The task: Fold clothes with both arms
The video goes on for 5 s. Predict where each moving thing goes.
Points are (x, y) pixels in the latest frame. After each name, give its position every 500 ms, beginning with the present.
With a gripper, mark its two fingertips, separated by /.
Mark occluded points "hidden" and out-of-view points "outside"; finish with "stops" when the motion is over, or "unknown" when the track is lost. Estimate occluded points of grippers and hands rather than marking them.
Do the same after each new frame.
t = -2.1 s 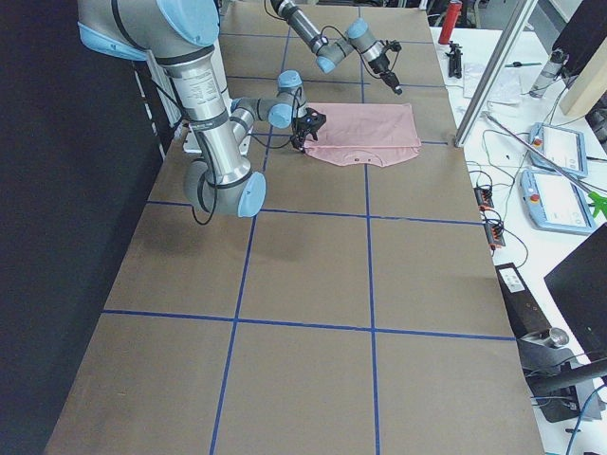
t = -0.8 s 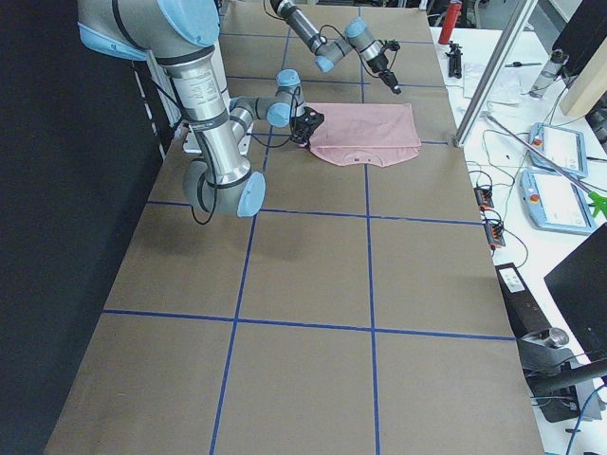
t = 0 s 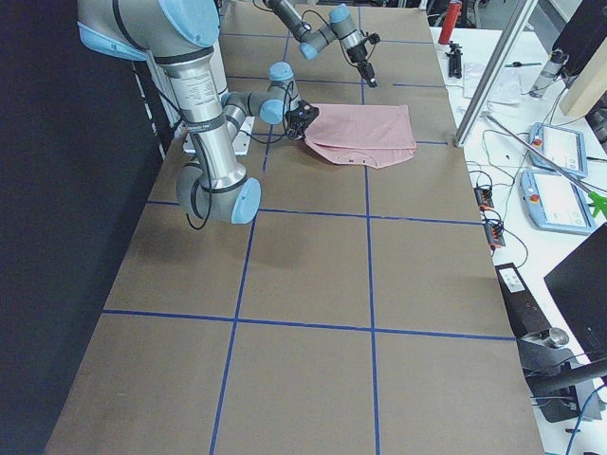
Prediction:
pink shirt: (360, 134) (358, 134) (356, 135) (356, 135) (356, 135) (356, 135) (356, 135) (355, 135) (345, 135) (334, 136) (327, 137)
robot's left gripper: (373, 90)/(375, 90) (338, 88)/(340, 89) (313, 95)/(316, 97) (301, 101)/(304, 104) (296, 104)/(299, 107) (295, 105)/(298, 108) (295, 105)/(298, 109) (297, 107)/(297, 107) (295, 100)/(296, 100) (289, 82)/(289, 82) (297, 81)/(297, 81)
robot's right gripper: (304, 140)/(303, 140) (299, 140)/(299, 140) (299, 140)/(298, 141) (298, 140)/(298, 141) (298, 140)/(298, 140) (298, 140)/(298, 140) (298, 139)/(298, 140) (298, 139)/(298, 140) (296, 137)/(296, 137) (274, 124)/(274, 124) (298, 117)/(298, 117)

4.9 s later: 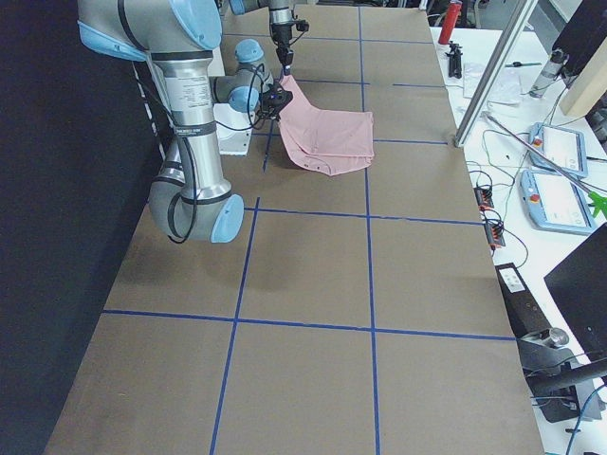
pink shirt: (325, 136) (331, 139) (336, 141) (342, 144) (347, 142) (352, 140) stops
robot's left gripper: (291, 79)/(291, 79) (321, 89)/(321, 89) (346, 95)/(346, 96) (360, 104)/(360, 104) (382, 104)/(384, 106) (378, 93)/(383, 97) (375, 60)/(372, 68) (367, 15)/(361, 23) outside/(340, 2) outside outside
robot's right gripper: (287, 118)/(287, 119) (330, 120)/(330, 121) (348, 135)/(348, 135) (359, 145)/(358, 145) (392, 151)/(385, 158) (396, 150)/(382, 167) (400, 191)/(391, 212) (383, 254)/(385, 281) (362, 274)/(366, 305) (340, 293)/(345, 326) (332, 283)/(337, 315)

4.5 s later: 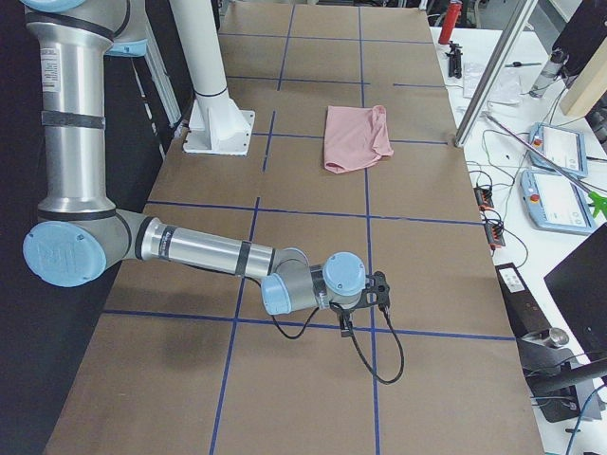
robot's left gripper: outside outside outside outside outside outside outside/(322, 1) stops
robot's right gripper: (341, 293)/(346, 325) (333, 284)/(337, 316) (325, 280)/(332, 313) (325, 281)/(333, 314) (328, 281)/(335, 314) (330, 279)/(338, 313) (330, 275)/(339, 308) (333, 270)/(343, 302) stops

